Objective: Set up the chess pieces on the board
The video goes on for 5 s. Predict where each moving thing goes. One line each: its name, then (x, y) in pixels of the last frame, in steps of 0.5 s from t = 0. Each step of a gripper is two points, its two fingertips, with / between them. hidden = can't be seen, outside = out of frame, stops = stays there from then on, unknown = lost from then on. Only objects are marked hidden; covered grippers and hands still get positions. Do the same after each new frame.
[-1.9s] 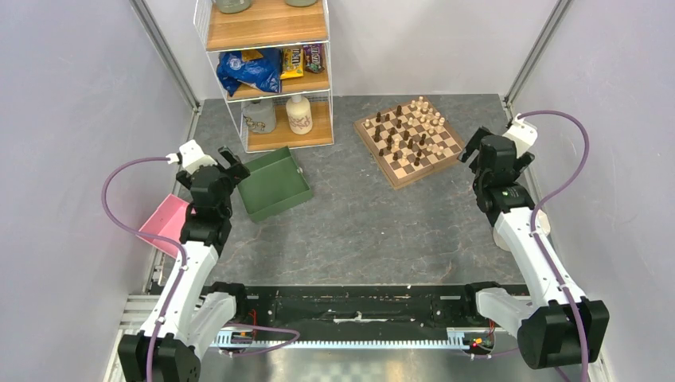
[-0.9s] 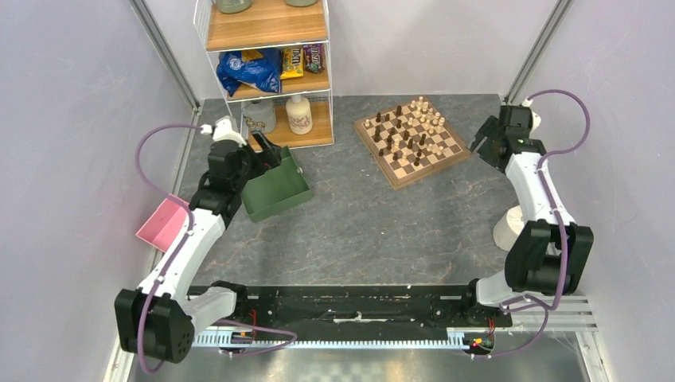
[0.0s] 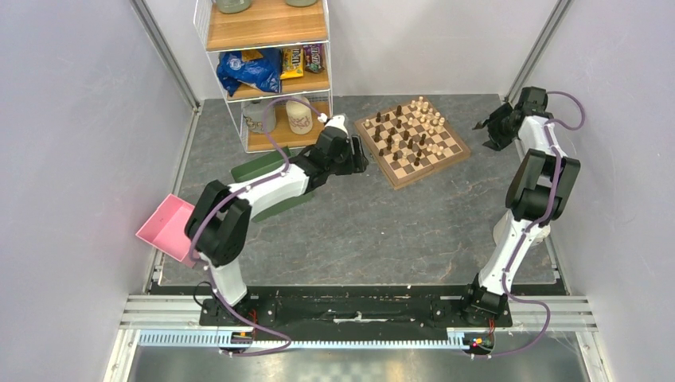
wooden chessboard: (412, 142) (412, 142) (412, 142) (412, 143) (411, 146) (412, 158) (412, 171) (408, 182) (405, 187) (401, 189) (394, 193)
white chess piece: (440, 153) (440, 153) (440, 153) (439, 153) (437, 156) (440, 167) (443, 179) (441, 190) (438, 195) (432, 199) (423, 205)
white chess piece: (392, 142) (392, 142) (392, 142) (392, 143) (391, 146) (393, 161) (394, 176) (391, 189) (388, 194) (384, 195) (375, 196)
white chess piece: (403, 158) (403, 158) (403, 158) (403, 158) (401, 162) (403, 176) (404, 190) (402, 202) (399, 207) (393, 208) (383, 211)
white chess piece: (367, 123) (367, 123) (367, 123) (367, 124) (366, 127) (365, 142) (363, 157) (358, 169) (354, 173) (351, 173) (346, 172)
robot's left gripper: (348, 163)/(367, 162) (365, 164)/(370, 163) (360, 158)/(360, 158) (369, 158)/(369, 158) (371, 163)/(371, 163) (370, 176)/(370, 176) (378, 198)/(378, 198) (381, 218)/(381, 218) (369, 222)/(369, 222) (360, 223)/(360, 223) (344, 195)/(344, 195)
robot's right gripper: (475, 129)/(484, 143) (474, 127)/(478, 133) (465, 131)/(467, 133) (452, 129)/(455, 133) (449, 132)/(452, 136) (450, 143)/(453, 147) (453, 154)/(457, 158) (450, 164)/(455, 168) (448, 167)/(454, 171) (448, 167)/(454, 172) (439, 183)/(445, 187)

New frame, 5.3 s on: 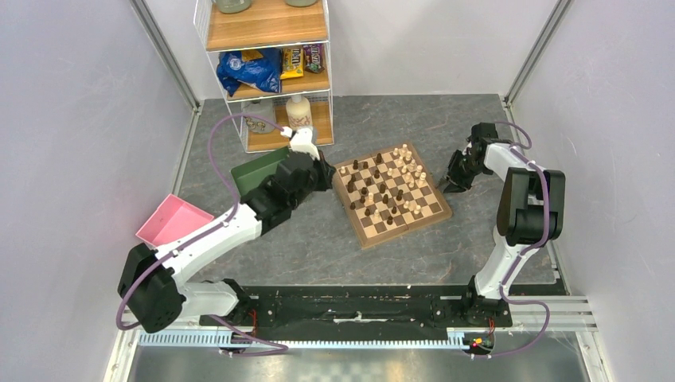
white chess piece: (417, 209) (417, 209) (413, 211) (404, 215) (404, 215) (404, 215) (404, 215) (404, 215) (411, 214) (417, 213) (423, 213)
white chess piece: (377, 213) (377, 213) (372, 213) (363, 212) stops
robot's left gripper: (333, 167)/(333, 167) (309, 133)/(309, 133) (287, 149)/(295, 146) (280, 154)/(298, 148) (278, 155)/(302, 147) (274, 155)/(299, 146) (271, 157)/(297, 148) (271, 159)/(296, 150) stops
robot's right gripper: (437, 186)/(443, 191) (446, 185)/(453, 190) (440, 193)/(445, 197) (437, 196)/(443, 201) (419, 171)/(434, 176) (398, 191)/(410, 192) (401, 203)/(414, 203) (402, 210)/(412, 210) (403, 212)/(409, 212) (410, 212)/(413, 212) (424, 212)/(426, 212)

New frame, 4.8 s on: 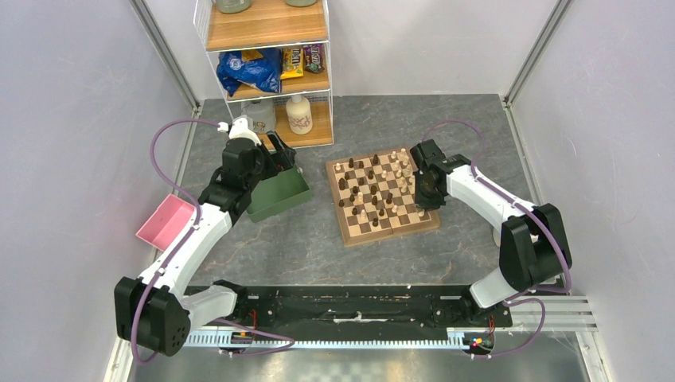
robot's right gripper: (421, 209)/(424, 210) (425, 212)/(428, 212) (423, 210)/(428, 211) (417, 199)/(430, 200) (369, 188)/(379, 187) (355, 191)/(364, 188) (357, 193)/(363, 191) (357, 194)/(363, 191) (359, 193)/(361, 192) (359, 188)/(360, 188) (410, 181)/(411, 181)

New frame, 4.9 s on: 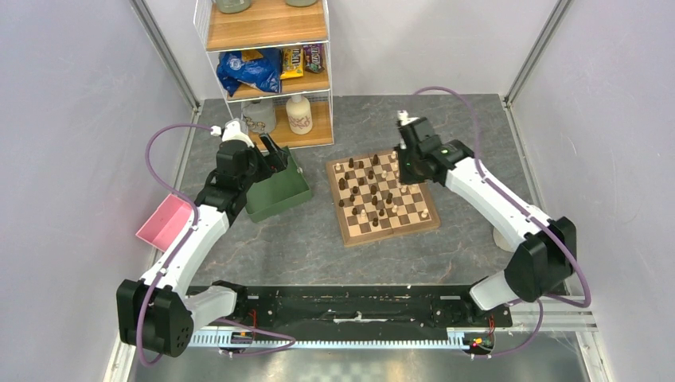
robot's right gripper: (402, 179)/(403, 179) (421, 196)/(422, 196) (423, 200)/(423, 200) (421, 199)/(424, 199) (416, 191)/(429, 192) (370, 192)/(381, 190) (357, 208)/(366, 206) (358, 211)/(366, 209) (361, 212)/(365, 211) (368, 202)/(369, 202) (416, 181)/(418, 181)

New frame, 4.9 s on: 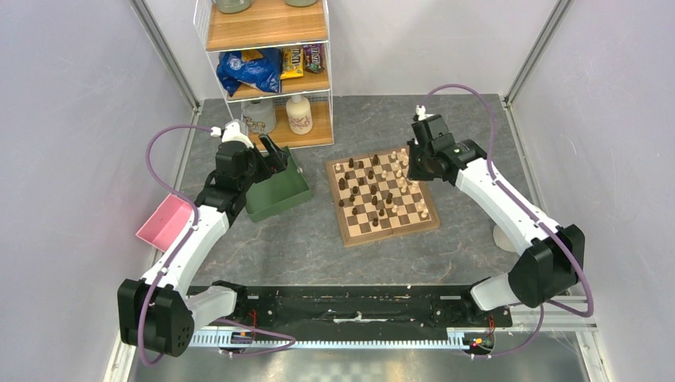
robot's right gripper: (409, 176)/(411, 176) (418, 187)/(420, 187) (417, 191)/(419, 191) (417, 192)/(419, 192) (416, 192)/(420, 193) (414, 185)/(425, 186) (380, 171)/(391, 170) (335, 160)/(345, 158) (332, 166)/(340, 163) stops

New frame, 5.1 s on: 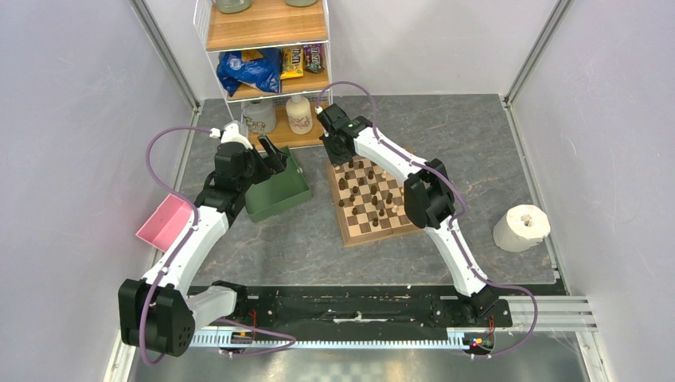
white chess piece: (337, 167) hidden hidden hidden (406, 198) stops
robot's right gripper: (337, 164)/(338, 164) (359, 147)/(360, 147) (398, 191)/(399, 191) (404, 199)/(406, 199) (408, 198)/(409, 198) (408, 196)/(409, 196) (407, 196)/(410, 196) (400, 191)/(411, 190) (387, 169)/(398, 169) (381, 170)/(389, 170) (382, 173)/(387, 173)

